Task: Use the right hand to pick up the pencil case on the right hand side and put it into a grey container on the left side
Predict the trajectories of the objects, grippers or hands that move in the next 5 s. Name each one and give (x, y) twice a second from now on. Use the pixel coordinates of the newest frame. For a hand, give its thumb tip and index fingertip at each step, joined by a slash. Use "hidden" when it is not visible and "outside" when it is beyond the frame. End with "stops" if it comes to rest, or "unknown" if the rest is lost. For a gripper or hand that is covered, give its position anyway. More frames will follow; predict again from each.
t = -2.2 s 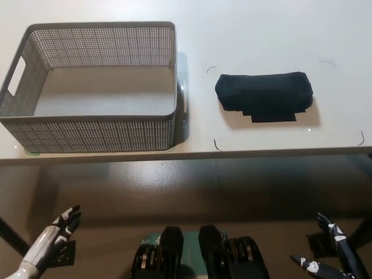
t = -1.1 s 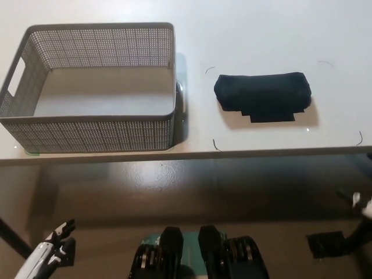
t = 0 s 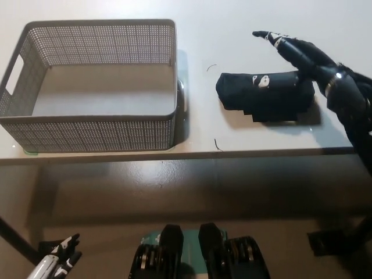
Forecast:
dark fabric pencil case: (264, 93) (264, 93) (264, 93) (264, 93) (263, 92) (260, 92) (259, 91) (250, 74) (234, 46) (194, 33) (128, 31)
left robot hand: (80, 253)/(79, 234) (87, 262)/(84, 244) (93, 266)/(90, 246) (94, 267)/(91, 246) (98, 266)/(95, 245) (101, 262)/(98, 239) (103, 260)/(99, 236) (103, 261)/(100, 237) (104, 262)/(101, 238) (105, 271)/(103, 248) (112, 278)/(110, 260)
right robot hand: (243, 81)/(253, 33) (259, 59)/(265, 20) (260, 51)/(264, 16) (250, 72)/(253, 42) (245, 100)/(252, 73) (245, 110)/(252, 84) (248, 108)/(253, 82) (242, 82)/(247, 59) (230, 42)/(237, 22) (195, 22)/(202, 3) (125, 12)/(133, 0)

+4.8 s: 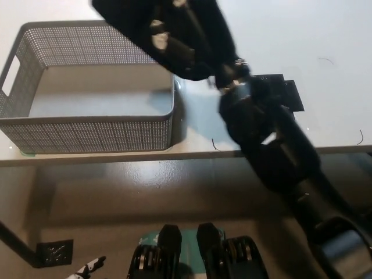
dark fabric pencil case: (158, 27) (83, 37) (98, 88) (77, 104) (71, 106) stops
left robot hand: (108, 278)/(106, 257) (117, 278)/(116, 264) (129, 278)/(128, 261) (134, 278)/(133, 263) (135, 278)/(133, 267) (134, 278)/(131, 273) outside (106, 276)/(102, 272) (69, 262)/(63, 247) (50, 253)/(52, 238) (56, 244)/(54, 235)
right robot hand: (157, 10)/(167, 0) (76, 14)/(81, 0) (79, 36)/(87, 0) (81, 70)/(90, 5) (111, 70)/(132, 1) (189, 88)/(221, 27) (275, 174)/(306, 134) (314, 246)/(332, 217) (310, 263)/(322, 242) (308, 258)/(323, 238) (309, 261)/(315, 240)

